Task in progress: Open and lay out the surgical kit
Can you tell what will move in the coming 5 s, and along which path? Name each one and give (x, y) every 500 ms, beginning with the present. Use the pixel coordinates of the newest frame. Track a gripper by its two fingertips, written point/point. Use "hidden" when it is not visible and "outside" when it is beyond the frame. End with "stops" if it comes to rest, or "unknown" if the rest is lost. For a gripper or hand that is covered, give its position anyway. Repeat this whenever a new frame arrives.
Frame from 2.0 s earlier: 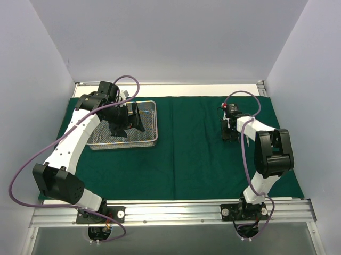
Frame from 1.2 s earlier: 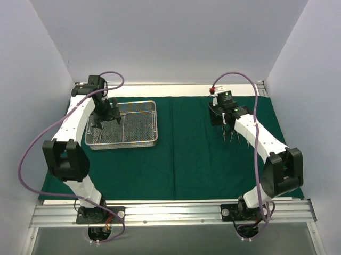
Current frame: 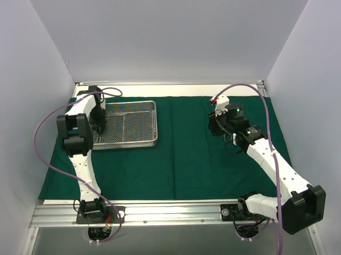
long steel tweezers: (100, 133) (102, 132) (123, 132) (143, 152) (143, 174) (137, 189) (137, 186) (137, 186) (136, 186) (159, 152) (192, 123)
left gripper: (99, 134)/(102, 134) (101, 131)/(104, 131) (123, 129)/(125, 128) (143, 148)/(144, 146) (144, 170)/(145, 168) (138, 185)/(139, 183) (139, 182)/(140, 180) (140, 180)/(141, 177) (139, 179)/(142, 174) (137, 162)/(141, 150) (127, 149)/(137, 135)
right gripper: (213, 135)/(209, 128) (212, 134)/(208, 127) (202, 131)/(196, 124) (183, 145)/(179, 136) (165, 161)/(162, 152) (150, 170)/(146, 162) (147, 170)/(143, 163) (144, 171)/(141, 166) (141, 170)/(140, 167) (164, 151)/(163, 150) (197, 137)/(195, 136)

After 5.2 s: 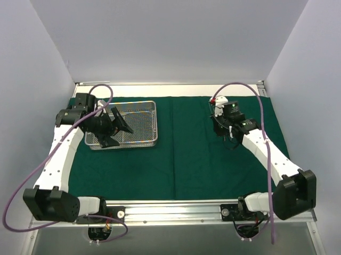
long steel tweezers: (211, 112) (213, 123) (214, 126) (215, 128) stops
left gripper: (119, 145)/(133, 132) (120, 141)/(134, 130) (120, 140)/(134, 129) (120, 140)/(134, 129) (121, 140)/(135, 129) (120, 138)/(135, 128) (117, 134)/(133, 127) (119, 133)/(131, 132) (115, 132)/(129, 130) (110, 123)/(125, 121) (105, 115)/(119, 114)
right gripper: (215, 133)/(214, 131) (215, 137)/(217, 137) (216, 135)/(218, 135) (216, 137)/(218, 137) (216, 138)/(218, 138) (215, 136)/(219, 136) (214, 126)/(220, 126) (215, 119)/(221, 119) (206, 123)/(211, 122) (202, 125)/(207, 124) (202, 128)/(207, 127)

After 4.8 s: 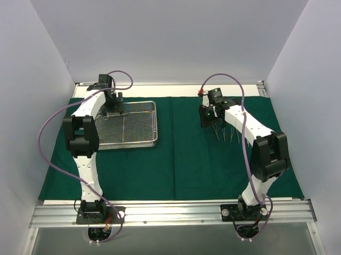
short steel tweezers: (100, 116) (100, 116) (99, 117) (99, 117) (99, 118) (112, 122) (134, 114) (149, 93) (153, 93) stops
left gripper: (106, 115)/(121, 114) (105, 115)/(114, 115) (103, 118)/(106, 118) (101, 118)/(104, 118) (102, 119)/(104, 119) (113, 123)/(115, 122) (133, 114)/(135, 113) (149, 93)/(150, 91) (152, 92)/(153, 91) stops
right gripper: (201, 127)/(207, 126) (202, 131)/(208, 130) (204, 134)/(209, 133) (204, 133)/(209, 132) (202, 130)/(207, 129) (195, 127)/(200, 125) (180, 117)/(183, 115) (163, 101)/(165, 99) (156, 96)/(158, 95) (153, 99)/(154, 97) (152, 99)/(153, 98)

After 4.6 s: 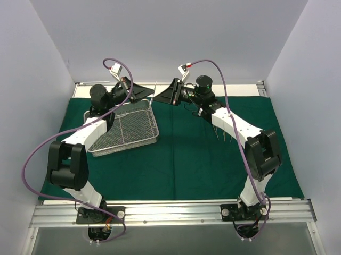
short steel tweezers: (153, 94) (154, 94) (155, 94) (155, 95) (155, 95) (163, 97) (176, 105) (189, 116) (201, 126) (207, 132) (207, 132)
left gripper: (153, 92)/(155, 91) (154, 93)/(155, 91) (155, 93)/(156, 91) (155, 93)/(156, 91) (155, 95)/(156, 93) (149, 98)/(150, 94) (140, 102)/(143, 99) (135, 109)/(139, 106) (130, 116)/(136, 113) (122, 121)/(130, 117) (114, 123)/(123, 119)
right gripper: (152, 99)/(153, 98) (152, 99)/(153, 98) (151, 99)/(152, 98) (151, 99)/(152, 98) (152, 100)/(153, 99) (160, 103)/(161, 102) (174, 111)/(175, 110) (187, 121)/(189, 120) (200, 131)/(202, 131) (206, 137)/(209, 137) (204, 132)/(209, 132)

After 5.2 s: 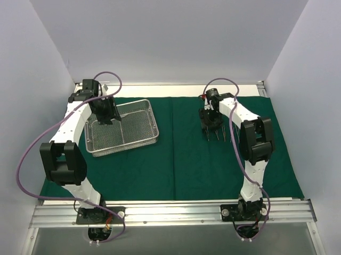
steel surgical scissors: (115, 117) (115, 117) (115, 117) (115, 117) (115, 117) (117, 122) (118, 126) stops
left gripper: (112, 124)/(121, 120) (106, 122)/(116, 121) (105, 121)/(111, 121) (104, 121)/(107, 120) (104, 121)/(107, 120) (108, 127)/(110, 126) (113, 130)/(116, 129) (117, 126)/(122, 126) (119, 124)/(125, 124) (118, 125)/(121, 125) (118, 125)/(120, 125)
right gripper: (203, 129)/(209, 130) (202, 116)/(207, 115) (201, 122)/(205, 120) (202, 124)/(206, 122) (203, 124)/(207, 122) (203, 124)/(207, 122) (202, 123)/(206, 121) (202, 122)/(206, 120) stops

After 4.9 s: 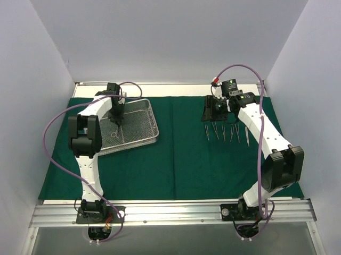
steel surgical scissors: (117, 128) (117, 127) (118, 128) (122, 132) (122, 132) (120, 131) (120, 131) (121, 127) (127, 118) (143, 112) (147, 111)
left gripper: (118, 125)/(120, 125) (117, 124)/(119, 124) (117, 123)/(119, 122) (116, 118)/(123, 117) (116, 125)/(125, 124) (118, 130)/(123, 130) (120, 131)/(122, 131) (122, 127)/(124, 126) (128, 119)/(129, 117) (143, 114)/(144, 112) (147, 112)/(148, 110)
right gripper: (201, 121)/(205, 118) (196, 120)/(200, 117) (191, 118)/(195, 116) (175, 117)/(178, 114) (176, 120)/(179, 116) (182, 120)/(185, 116) (185, 120)/(188, 115) (182, 120)/(185, 116) (172, 119)/(176, 114) (149, 114)/(151, 112) (148, 116)/(150, 113)

